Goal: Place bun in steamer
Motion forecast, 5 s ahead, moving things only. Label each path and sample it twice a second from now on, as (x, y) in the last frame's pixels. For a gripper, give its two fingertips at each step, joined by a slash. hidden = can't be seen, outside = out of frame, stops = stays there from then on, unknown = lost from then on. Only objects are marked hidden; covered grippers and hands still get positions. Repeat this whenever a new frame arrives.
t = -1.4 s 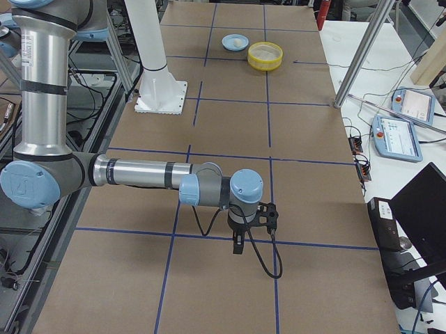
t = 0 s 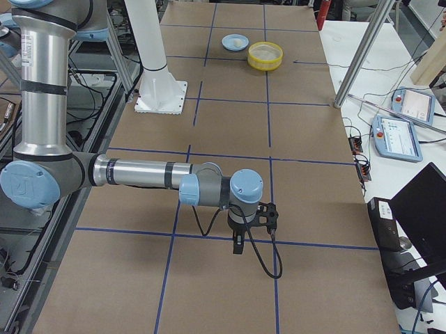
white bun: (238, 42) (238, 42) (238, 42) (238, 42) (238, 42) (238, 42) (239, 38) (241, 34) (245, 31) (259, 26) (267, 32)
robot's left gripper: outside/(254, 2) (248, 4)/(247, 10) (236, 21)/(235, 26) (236, 36)/(235, 42) (235, 41)/(235, 47) (236, 43)/(235, 49) (235, 47)/(235, 49) (236, 46)/(236, 47) (242, 33)/(242, 34) (259, 24)/(259, 25) (265, 41)/(265, 43)

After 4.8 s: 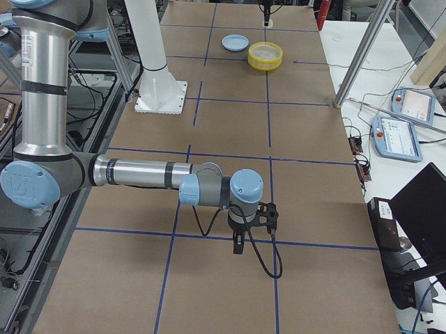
white bun: (268, 24) (267, 41) (265, 51) (264, 54) stops
robot's left gripper: (265, 30)/(265, 32) (263, 51)/(263, 53) (262, 55)/(262, 57) (263, 51)/(262, 58) (269, 32)/(268, 39) (268, 2)/(265, 9) outside outside stops

